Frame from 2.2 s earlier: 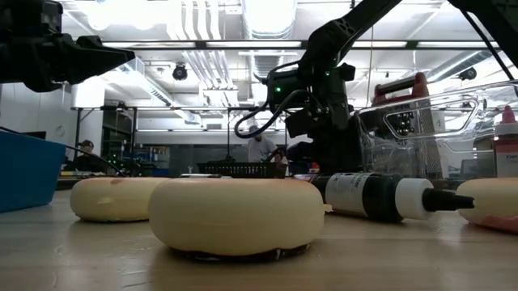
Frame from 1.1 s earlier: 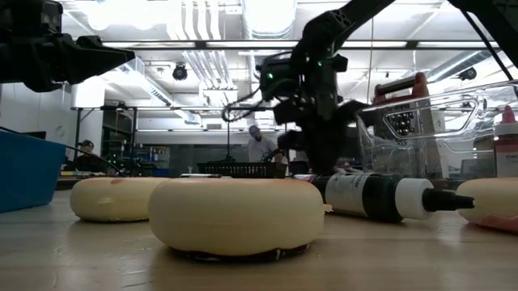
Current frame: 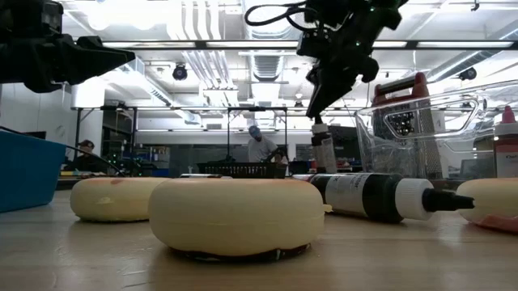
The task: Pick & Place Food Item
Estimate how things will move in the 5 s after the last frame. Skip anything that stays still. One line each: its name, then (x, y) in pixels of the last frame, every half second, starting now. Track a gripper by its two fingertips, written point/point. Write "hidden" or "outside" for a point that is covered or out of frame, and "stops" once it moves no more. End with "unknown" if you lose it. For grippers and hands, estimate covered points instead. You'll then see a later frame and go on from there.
black squeeze bottle: (323, 148) (331, 108) (368, 86) (419, 94) (444, 121) (450, 149) (454, 160) stops
robot's right gripper: (309, 116)/(308, 116) (313, 70)/(314, 70) (355, 48)/(356, 49) (405, 50)/(406, 51) (430, 86)/(432, 86) (438, 116)/(440, 116) (440, 123)/(444, 123) (441, 126)/(455, 124) (441, 117)/(456, 114) (398, 42)/(409, 45) (343, 20)/(350, 26)

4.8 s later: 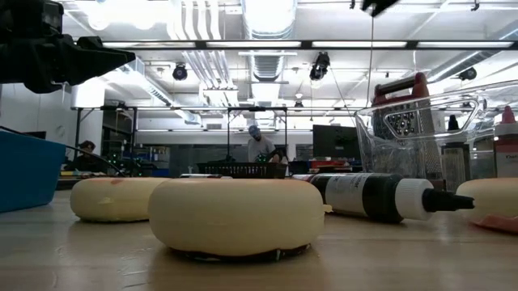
pink squeeze bottle: (314, 179) (314, 179) (314, 179) (314, 179) (314, 179) (315, 179) (317, 180) (321, 180) (325, 180) hidden hidden
robot's right gripper: (361, 13)/(369, 17) (320, 57)/(327, 62) (303, 118)/(309, 120) (295, 152)/(304, 153) (286, 168)/(297, 169) (284, 180)/(295, 180) (283, 184)/(293, 185) (291, 190)/(301, 190) (297, 193)/(303, 193) stops

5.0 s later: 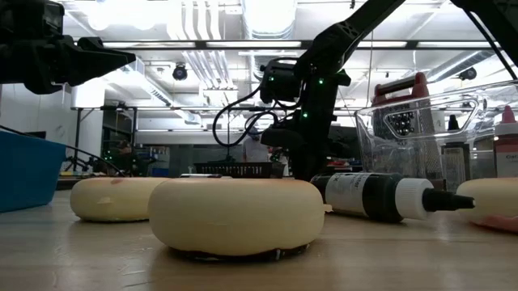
robot's right gripper: (300, 193)/(300, 193) (297, 187)/(297, 187) (292, 168)/(292, 169) (299, 163)/(301, 164) (304, 164)/(312, 166) (308, 162)/(316, 165) (317, 131)/(325, 134) (310, 148)/(322, 151) (311, 177)/(323, 177) (306, 180)/(317, 180) (309, 184)/(320, 184)

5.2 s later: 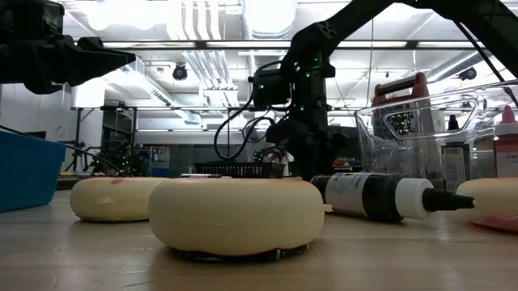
pink squeeze bottle: hidden hidden hidden hidden hidden hidden (336, 165) (322, 142) (333, 107) (361, 77) (402, 90)
robot's right gripper: (309, 187)/(319, 187) (312, 192)/(321, 192) (319, 194)/(325, 193) (322, 194)/(326, 194) (322, 193)/(325, 193) (320, 190)/(323, 190) (305, 160)/(307, 160) (291, 127)/(294, 127) (305, 82)/(308, 81) (346, 45)/(349, 45) (381, 55)/(384, 55)

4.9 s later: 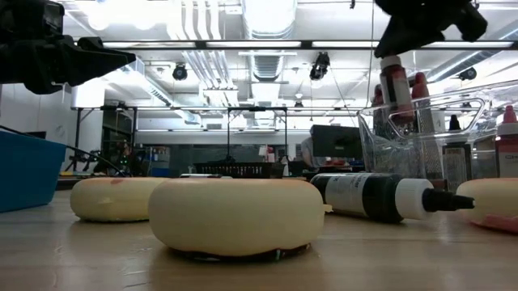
pink squeeze bottle: (396, 87) (426, 102) (441, 130) (442, 143) (445, 153) stops
robot's right gripper: (377, 56)/(381, 57) (401, 70)/(404, 71) (414, 90)/(416, 90) (415, 105)/(418, 105) (419, 115)/(424, 114) (418, 115)/(426, 114) (413, 85)/(421, 84) (383, 18)/(389, 19) outside outside outside/(443, 2)

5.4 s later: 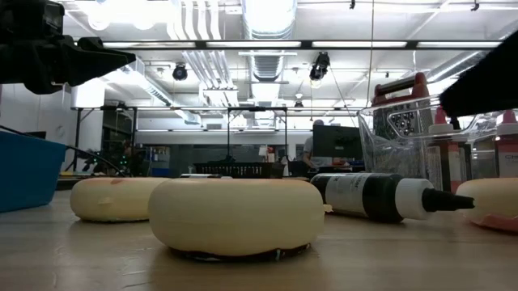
black squeeze bottle: (380, 196) (380, 196) (380, 196) (380, 196) (380, 196) (381, 195) (376, 191) (367, 170) (373, 155) (378, 151) (350, 155)
robot's right gripper: (439, 110)/(441, 113) (439, 157)/(448, 159) (442, 187)/(453, 186) (443, 200)/(458, 198) (444, 206)/(455, 204) (451, 209)/(455, 208) (445, 201)/(449, 200) (431, 132)/(434, 133) (439, 89)/(442, 90) (411, 69)/(413, 70) (383, 88)/(385, 89)

